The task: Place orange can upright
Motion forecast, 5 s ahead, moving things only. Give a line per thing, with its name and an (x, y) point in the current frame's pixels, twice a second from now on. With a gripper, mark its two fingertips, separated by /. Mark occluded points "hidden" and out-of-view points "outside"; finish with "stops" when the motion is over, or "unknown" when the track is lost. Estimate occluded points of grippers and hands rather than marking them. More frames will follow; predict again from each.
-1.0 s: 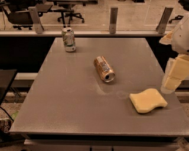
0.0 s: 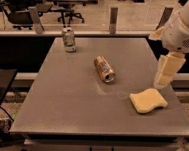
orange can: (104, 69) (104, 69) (104, 69) (104, 69) (104, 69) (104, 69) (104, 69) (104, 69) (104, 69) (106, 68) (106, 65)
robot gripper: (149, 38)/(158, 88) (130, 35)/(145, 81) (112, 35)/(138, 76) (99, 39)/(133, 73) (92, 48)/(131, 72) (85, 56)/(128, 71) (82, 63)/(126, 71) (84, 68)/(125, 73) (90, 74)/(120, 76) (95, 74)/(117, 76) (96, 71)/(115, 74)

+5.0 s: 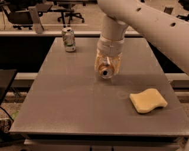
orange can: (106, 65) (101, 56) (96, 53) (94, 54) (94, 57) (94, 60) (92, 63) (91, 63) (90, 63) stops
robot gripper: (96, 71)/(115, 74) (89, 58)/(108, 68) (86, 51)/(102, 63) (85, 49)/(98, 63) (85, 49)/(95, 64) (85, 50)/(92, 65) (85, 52)/(90, 66) (85, 51)/(89, 65) (86, 52)/(89, 65) (86, 52)/(89, 65) (87, 53)/(89, 65)

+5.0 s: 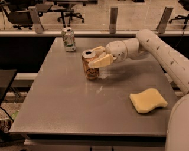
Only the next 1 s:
robot gripper: (87, 53)/(89, 65) (87, 52)/(93, 68) (85, 49)/(102, 73)

